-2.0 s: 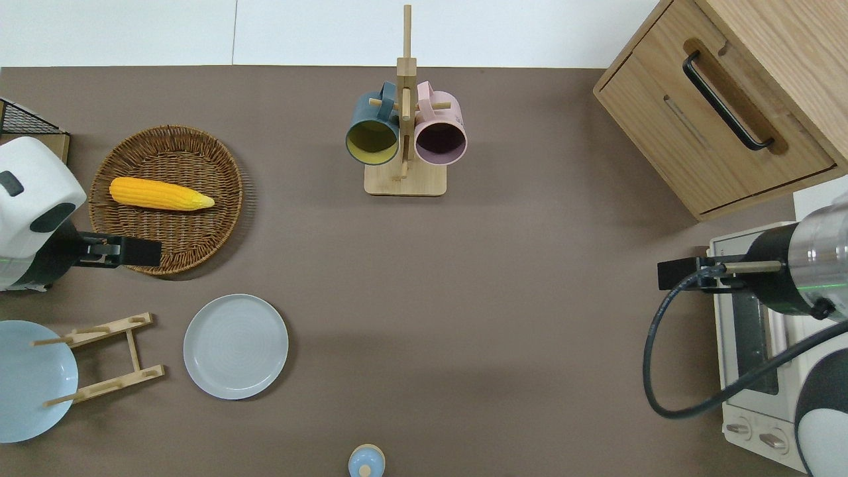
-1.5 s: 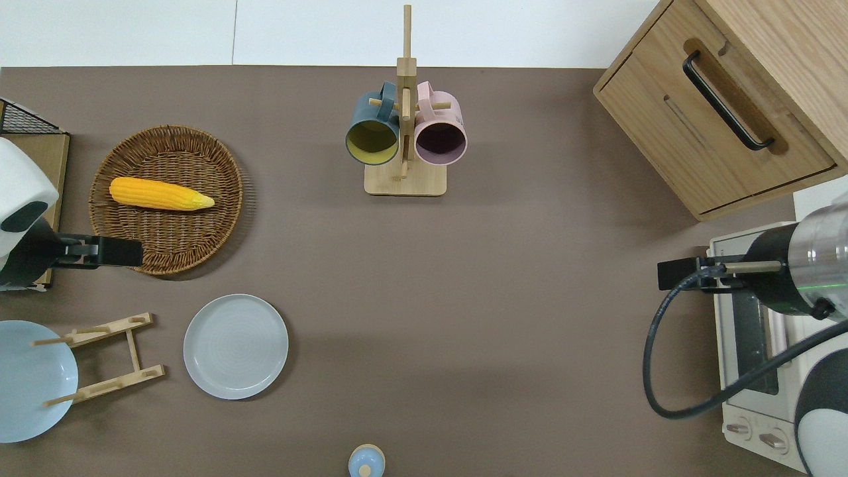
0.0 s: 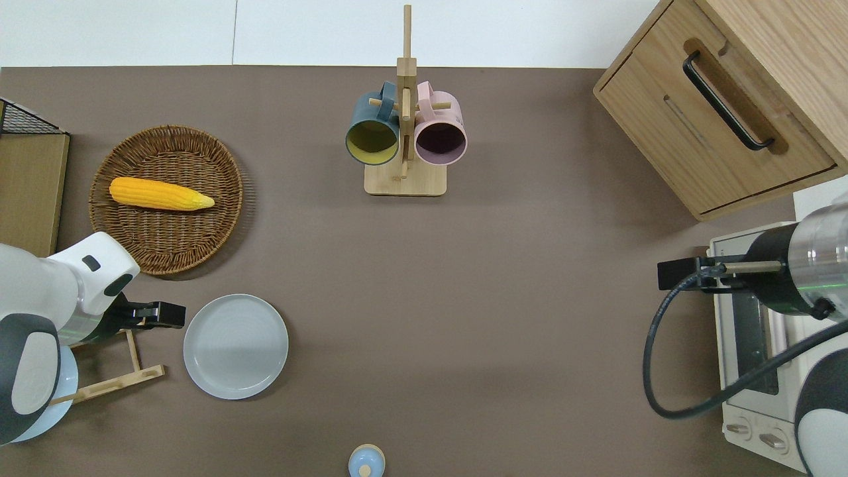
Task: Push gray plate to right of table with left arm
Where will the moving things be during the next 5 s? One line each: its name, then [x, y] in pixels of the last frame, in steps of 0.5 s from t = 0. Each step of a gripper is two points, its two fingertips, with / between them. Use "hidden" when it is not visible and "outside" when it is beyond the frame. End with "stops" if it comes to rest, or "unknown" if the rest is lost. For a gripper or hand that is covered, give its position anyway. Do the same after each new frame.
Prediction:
gray plate: [236, 346] [236, 346] [236, 346] [236, 346] [236, 346] [236, 346] [237, 346] [247, 344] [277, 343] [316, 346] [351, 349]
robot's left gripper: [179, 322]/[121, 325] [184, 335]/[130, 340] [191, 347]/[142, 354] [197, 354]/[150, 361] [200, 355]/[159, 361] [199, 356]/[178, 360] [195, 357]/[189, 358] [204, 355]/[203, 355] [232, 355]/[231, 355] [276, 361]/[275, 361] [312, 367]/[311, 367]

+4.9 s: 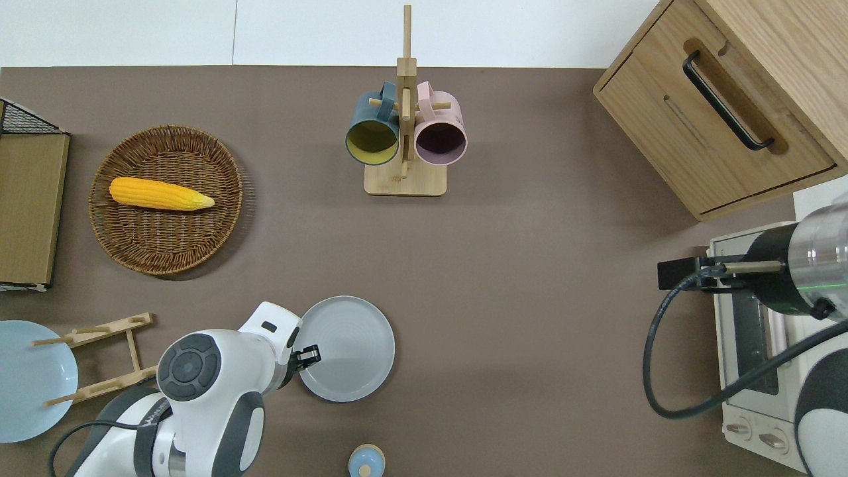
gray plate: [343, 348] [374, 351] [405, 354] [432, 356] [456, 351] [472, 344] [484, 337] stops
robot's left gripper: [301, 365]/[300, 365] [340, 373]/[339, 373] [366, 377]/[365, 377] [393, 382]/[392, 383] [420, 378]/[420, 378] [438, 368]/[437, 369] [450, 361]/[448, 362] [459, 344]/[428, 361] [428, 321]/[386, 342] [330, 292]/[284, 307] [231, 259]/[176, 275]

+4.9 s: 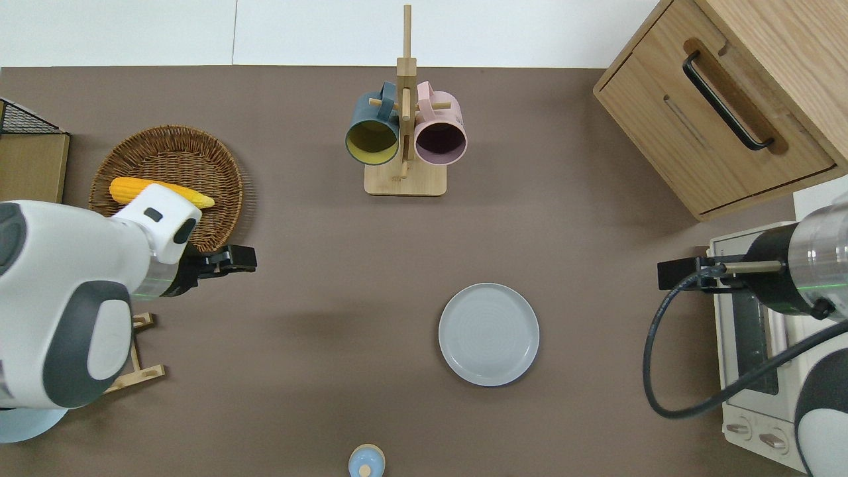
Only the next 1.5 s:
robot's left gripper: [252, 266]/[199, 280] [187, 255]/[128, 274] [142, 245]/[75, 268] [130, 244]/[58, 265]

